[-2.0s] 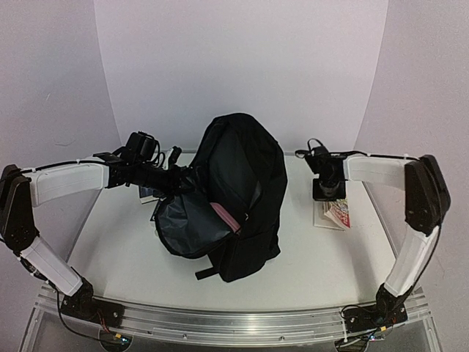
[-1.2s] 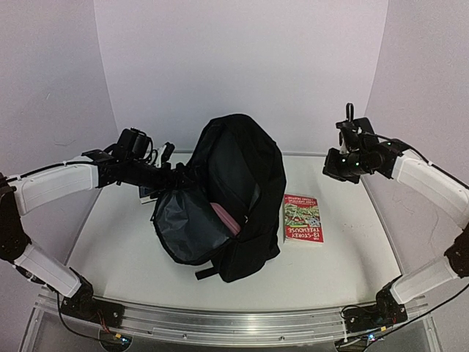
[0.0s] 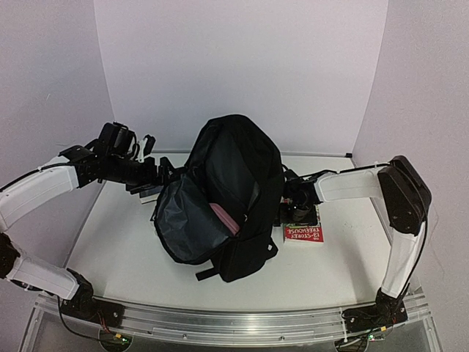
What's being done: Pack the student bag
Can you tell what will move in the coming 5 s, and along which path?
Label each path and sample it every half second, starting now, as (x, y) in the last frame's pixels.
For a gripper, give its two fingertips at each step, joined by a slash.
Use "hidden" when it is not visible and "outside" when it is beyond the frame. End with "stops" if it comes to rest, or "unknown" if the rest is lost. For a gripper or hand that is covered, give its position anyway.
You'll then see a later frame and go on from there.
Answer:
red paperback book: (303, 220) (304, 219) (313, 221) (325, 222) (333, 222) (338, 222) (340, 222) (345, 220) (351, 219) stops
robot's right gripper: (279, 222)/(305, 222) (288, 219)/(291, 219) (301, 219)/(301, 219) (311, 221)/(313, 221) (318, 224)/(324, 222) (322, 222)/(332, 217) (324, 223)/(334, 218) (331, 221)/(341, 216) (332, 215)/(347, 210) (335, 191)/(359, 196) (344, 196)/(365, 205)

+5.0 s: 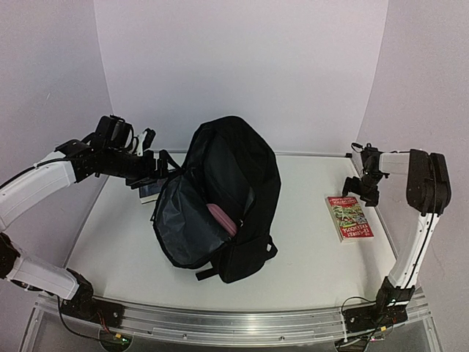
black backpack: (220, 199) (220, 199) (220, 199) (220, 199) (220, 200) (221, 200) (222, 201) (229, 199) (251, 194) (269, 209) (268, 192)
red paperback book: (350, 219) (339, 232) (331, 239) (324, 245) (316, 250) (305, 251) (293, 252) (285, 252) stops
robot's left gripper: (157, 179)/(180, 171) (157, 179)/(180, 171) (143, 193)/(167, 184) (134, 235)/(157, 223) (147, 264)/(167, 251) (159, 265)/(178, 253) (168, 262)/(184, 250) (187, 257)/(200, 247) (206, 227)/(214, 218) (200, 202)/(208, 194) (180, 194)/(196, 185)
robot's right gripper: (344, 196)/(365, 204) (333, 207)/(353, 215) (308, 224)/(330, 233) (306, 227)/(330, 238) (322, 226)/(344, 237) (313, 242)/(335, 250) (286, 257)/(308, 265) (282, 245)/(304, 256) (273, 247)/(296, 256) (248, 254)/(273, 256) (244, 217)/(268, 220)

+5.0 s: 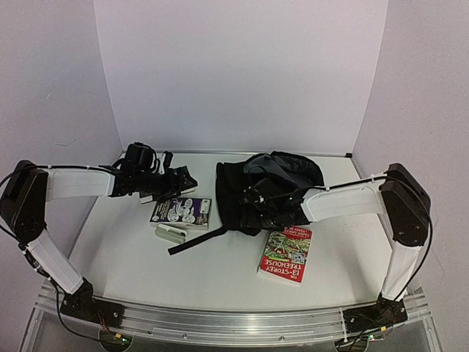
red paperback book: (285, 252) (285, 252) (285, 252) (283, 251) (274, 246) (264, 241) (253, 245) (242, 249) (252, 235) (278, 204) (303, 172)
robot's left gripper: (180, 194)/(196, 185) (197, 228)/(215, 221) (229, 251)/(245, 248) (248, 254)/(261, 251) (255, 257)/(265, 254) (252, 251)/(255, 251) (235, 251)/(237, 251) (217, 259)/(218, 260) (218, 243)/(225, 249) (203, 204)/(225, 194) (225, 196)/(242, 188)
robot's right gripper: (244, 217)/(268, 220) (263, 222)/(290, 227) (295, 252)/(318, 260) (288, 252)/(307, 261) (275, 245)/(292, 255) (275, 246)/(293, 257) (281, 209)/(301, 215) (258, 221)/(273, 221) (265, 214)/(266, 214) (325, 142)/(327, 143) (331, 144)/(333, 145)

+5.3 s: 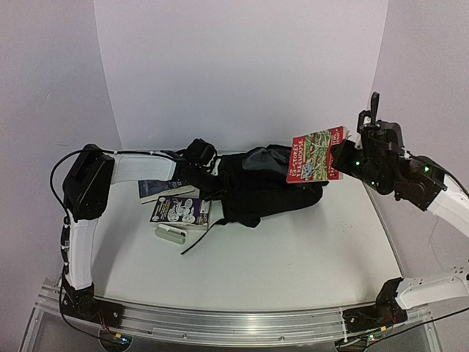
black backpack: (269, 185) (259, 209) (254, 221) (254, 221) (253, 218) (251, 218) (245, 218) (225, 213) (224, 209) (220, 209) (228, 212)
red paperback book: (317, 155) (313, 183) (310, 206) (307, 212) (300, 218) (280, 214) (256, 206) (234, 204) (235, 204) (228, 203) (235, 205)
purple paperback book: (181, 213) (172, 217) (168, 219) (168, 219) (168, 219) (166, 219) (161, 218) (147, 215) stops
pale green stapler: (171, 234) (165, 238) (163, 240) (163, 240) (163, 240) (163, 240) (159, 239) (145, 235) stops
robot's left gripper: (232, 198)/(233, 197) (201, 224)/(206, 225) (205, 190)/(221, 183) (233, 225)/(249, 216) (252, 192)/(252, 192) (252, 176)/(252, 176) (255, 180)/(255, 180) (259, 175)/(260, 175) (263, 165)/(263, 165) (265, 168)/(265, 168) (287, 170)/(287, 170)
robot's right gripper: (336, 149)/(338, 150) (336, 163)/(338, 164) (332, 202)/(333, 203) (328, 202)/(330, 204) (323, 213)/(324, 215) (302, 206)/(303, 208) (268, 201)/(270, 202) (254, 202)/(255, 203) (254, 203)/(255, 205) (244, 201)/(245, 203) (267, 202)/(269, 203)

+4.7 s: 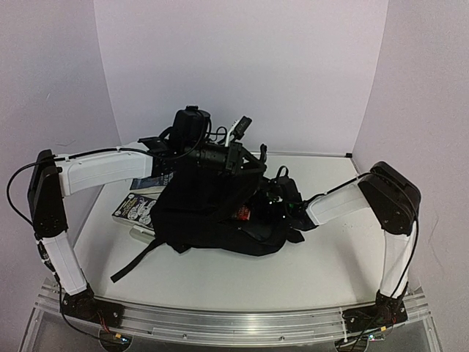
black backpack: (218, 209) (232, 214) (243, 218) (243, 218) (243, 219) (243, 219) (243, 219) (243, 219) (243, 219) (243, 219) (266, 216)
red paperback book: (226, 202) (240, 206) (253, 209) (253, 209) hidden hidden hidden hidden hidden hidden hidden
purple paperback book: (144, 213) (144, 213) (144, 213) (144, 213) (144, 213) (146, 212) (151, 206) (155, 205) (156, 205) (155, 204) (164, 204)
robot's left gripper: (265, 169)/(265, 169) (289, 175)/(289, 175) (226, 189)/(228, 189) (175, 201)/(197, 190) (114, 219)/(127, 196) (123, 222)/(129, 210) (129, 211)/(130, 210) (134, 208)/(134, 208) (142, 213)/(144, 211) (126, 192)/(139, 183) (136, 200)/(149, 194)
robot's right gripper: (247, 202)/(248, 204) (269, 201)/(271, 203) (281, 185)/(298, 198) (301, 166)/(320, 182) (277, 183)/(299, 195) (270, 185)/(294, 195) (271, 184)/(294, 195) (256, 186)/(280, 194) (170, 203)/(197, 202) (150, 227)/(172, 227) (177, 224)/(200, 227)

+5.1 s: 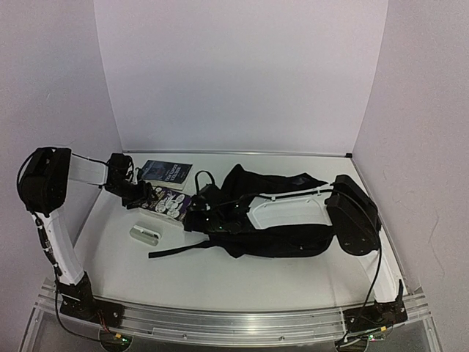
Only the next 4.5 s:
black backpack: (273, 215) (288, 212) (293, 210) (292, 208) (290, 208) stops
purple paperback book: (166, 205) (181, 210) (182, 209) (183, 209) (184, 208) (180, 201) (180, 177) (190, 183) (206, 204) (210, 189)
robot's left gripper: (144, 204)/(157, 199) (149, 212)/(162, 204) (152, 218)/(163, 211) (156, 218)/(163, 212) (157, 220)/(162, 216) (144, 213)/(158, 202) (138, 176)/(152, 169) (165, 174)/(172, 174) (197, 196)/(199, 197) (198, 190)/(199, 190)
robot's right gripper: (187, 222)/(210, 226) (204, 222)/(226, 227) (200, 210)/(220, 215) (197, 210)/(212, 214) (190, 207)/(199, 212) (188, 205)/(189, 206) (189, 168)/(190, 168) (215, 190)/(216, 189) (226, 197)/(227, 197) (239, 174)/(262, 175)

